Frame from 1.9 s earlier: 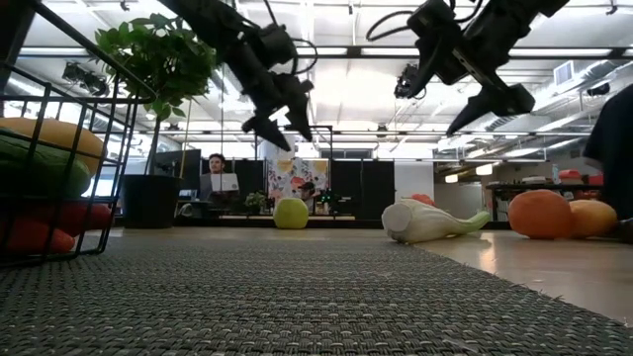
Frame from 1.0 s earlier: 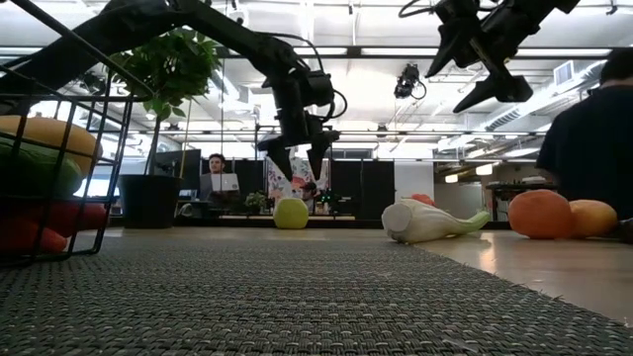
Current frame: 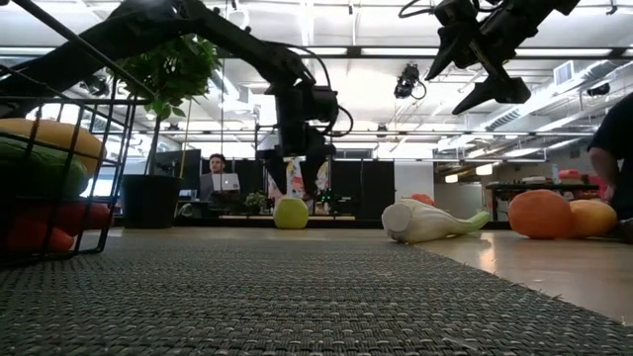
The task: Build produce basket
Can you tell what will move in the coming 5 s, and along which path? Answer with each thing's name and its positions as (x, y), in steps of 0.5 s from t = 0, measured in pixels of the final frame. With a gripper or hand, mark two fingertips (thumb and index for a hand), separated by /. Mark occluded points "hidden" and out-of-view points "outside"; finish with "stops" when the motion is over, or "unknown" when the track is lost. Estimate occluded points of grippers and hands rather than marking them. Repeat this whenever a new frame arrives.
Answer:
green apple: (291, 214) (291, 214) (291, 214) (291, 214) (300, 214) (309, 214) (314, 214) (315, 214) (318, 214) (326, 214) (327, 214)
black wire basket of produce: (48, 158) (53, 158) (58, 158) (63, 158) stops
human hand: outside outside outside outside outside (38, 119)/(10, 94) (37, 105)/(8, 81) (35, 76)/(5, 54) (68, 118)/(28, 85) (111, 105)/(70, 66) (48, 80)/(26, 49)
robot's left gripper: (283, 188)/(308, 189) (273, 191)/(290, 195) (279, 190)/(293, 194) (283, 192)/(293, 197) (285, 192)/(294, 198) (291, 197)/(288, 199) (295, 202)/(294, 207) (304, 194)/(306, 196) (310, 195)/(312, 193) (323, 195)/(325, 193) (327, 200)/(331, 199)

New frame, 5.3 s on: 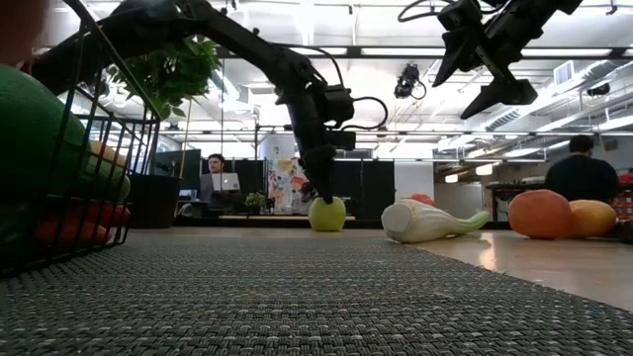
green apple: (327, 214) (311, 190) (282, 146) (253, 103) (236, 59) (139, 30) (78, 40) (77, 69) (76, 99) (68, 102) (59, 91)
robot's left gripper: (326, 197)/(328, 198) (309, 173)/(312, 172) (277, 135)/(281, 130) (258, 89)/(263, 80) (240, 46)/(249, 31) (150, 21)/(163, 3) (45, 3)/outside (78, 32)/(100, 12) (129, 69)/(146, 67) (116, 124)/(130, 127) (143, 93)/(150, 85)
robot's right gripper: (435, 87)/(462, 117) (434, 92)/(460, 120) (434, 91)/(461, 119) (425, 86)/(453, 115) (429, 61)/(452, 99) (444, 46)/(461, 89) (432, 59)/(451, 95) (436, 53)/(454, 92) (440, 52)/(458, 92) (451, 77)/(471, 121) (449, 68)/(467, 117)

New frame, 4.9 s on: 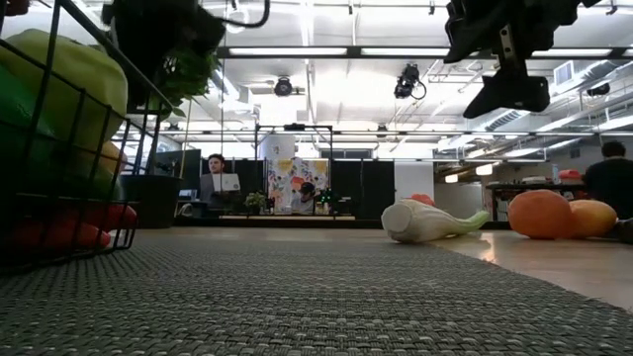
green apple: (59, 91) (59, 91) (59, 91) (93, 91) (110, 64) (98, 9) (74, 17) (75, 63) (113, 53) (159, 34) (152, 17)
black wire basket of produce: (65, 156) (65, 156) (65, 156) (78, 151) (85, 125) (83, 79) (78, 91) (79, 138) (88, 126) (102, 98) (98, 83)
robot's left gripper: (133, 107)/(141, 102) (100, 70)/(90, 53) (78, 117)/(62, 99) (43, 135)/(39, 132) (85, 102)/(85, 101) (72, 75)/(72, 74) (73, 90)/(72, 89) (44, 130)/(43, 129) (53, 125)/(52, 125) (91, 90)/(90, 89) (91, 74)/(91, 73)
robot's right gripper: (448, 68)/(467, 117) (456, 61)/(473, 114) (459, 59)/(477, 113) (456, 61)/(474, 113) (453, 63)/(471, 114) (453, 63)/(471, 114) (450, 65)/(469, 115) (450, 64)/(470, 114) (456, 58)/(474, 111) (484, 133)/(479, 166) (437, 205)/(426, 212)

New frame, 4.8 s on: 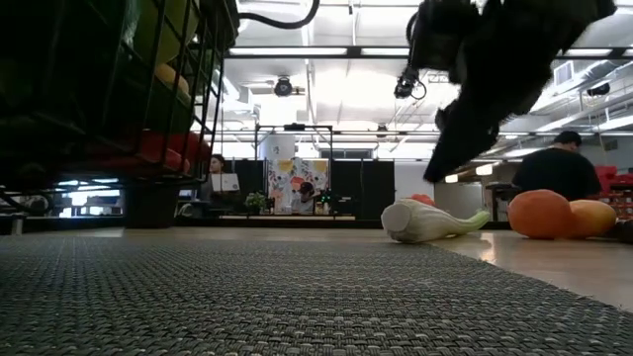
green apple: (153, 18) (149, 15) (145, 13) (140, 10) (140, 10) (136, 20) (133, 31) (129, 42) (146, 65) (154, 96) (154, 96)
black wire basket of produce: (99, 84) (98, 82) (96, 81) (95, 79) (96, 79) (98, 89) (101, 99) (103, 109) (109, 127) (111, 158) (111, 158)
robot's left gripper: (92, 75)/(91, 74) (90, 74)/(90, 72) (83, 69)/(82, 68) (82, 67)/(81, 66) (97, 75)/(96, 74) (83, 88)/(82, 87) (94, 103)/(92, 102) (115, 109)/(113, 107) (130, 116)/(122, 108) (112, 109)/(91, 89) (203, 32)/(191, 7)
robot's right gripper: (439, 156)/(429, 180) (431, 247)/(416, 245) (405, 252)/(390, 246) (393, 251)/(382, 244) (408, 235)/(397, 237) (432, 241)/(422, 245) (430, 221)/(421, 229) (432, 221)/(426, 230) (441, 221)/(432, 232) (468, 219)/(453, 232) (473, 139)/(467, 160)

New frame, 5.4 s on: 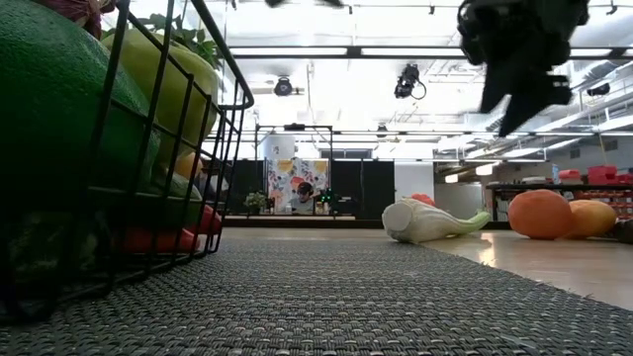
reddish orange: (540, 215) (540, 215) (540, 215) (540, 215) (535, 215) (475, 162) (381, 75) (280, 23) (187, 1) (153, 5) hidden
robot's left gripper: (344, 2)/outside (371, 71)/(389, 53) (367, 83)/(385, 60) (365, 65)/(380, 37) (352, 16)/outside outside outside outside outside outside outside
robot's right gripper: (482, 114)/(499, 136) (509, 121)/(545, 135) (527, 154)/(570, 154) (522, 198)/(560, 182) (539, 237)/(565, 221) (500, 203)/(522, 204) (376, 60)/(391, 103) outside/(260, 24) outside/(187, 31) outside/(180, 44) outside/(176, 39)

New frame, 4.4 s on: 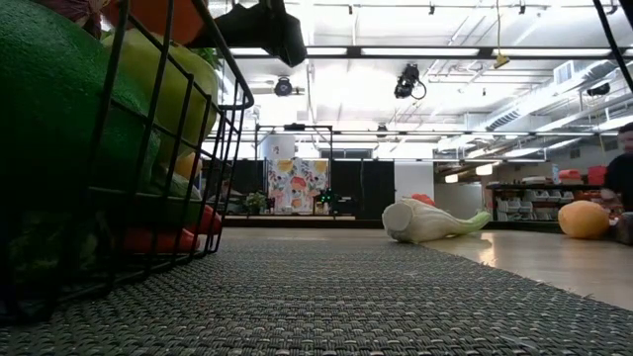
robot's right gripper: outside/(181, 46) outside/(176, 38) outside/(206, 69) outside/(269, 40) (343, 52)/(348, 89) (382, 121)/(391, 136) (451, 155)/(466, 158) (515, 200)/(549, 195) (541, 200)/(577, 190) (548, 195)/(593, 180) (554, 207)/(612, 195)

